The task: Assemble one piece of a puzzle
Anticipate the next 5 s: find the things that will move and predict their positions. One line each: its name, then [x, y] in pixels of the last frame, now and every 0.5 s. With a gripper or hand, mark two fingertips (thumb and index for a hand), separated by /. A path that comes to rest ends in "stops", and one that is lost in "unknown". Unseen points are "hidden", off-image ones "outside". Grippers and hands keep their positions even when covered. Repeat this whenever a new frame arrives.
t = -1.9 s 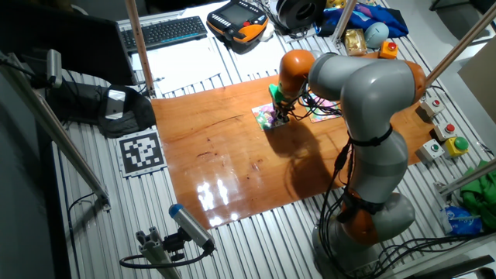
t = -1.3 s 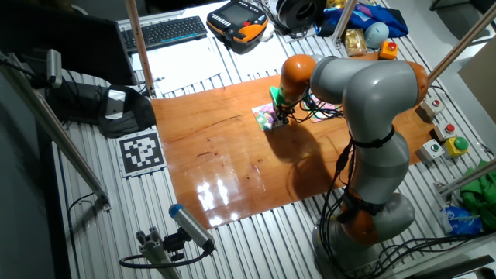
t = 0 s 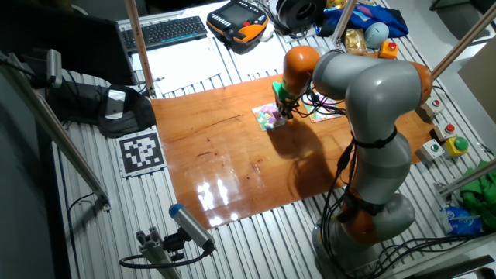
human hand: outside outside outside outside outside [179, 10]/[177, 19] [188, 12]/[189, 22] stops
gripper: [279, 116]/[279, 116] [284, 113]/[284, 113] [288, 112]/[288, 112] [294, 110]/[294, 110] [297, 109]/[297, 109] [299, 110]/[299, 110] stops

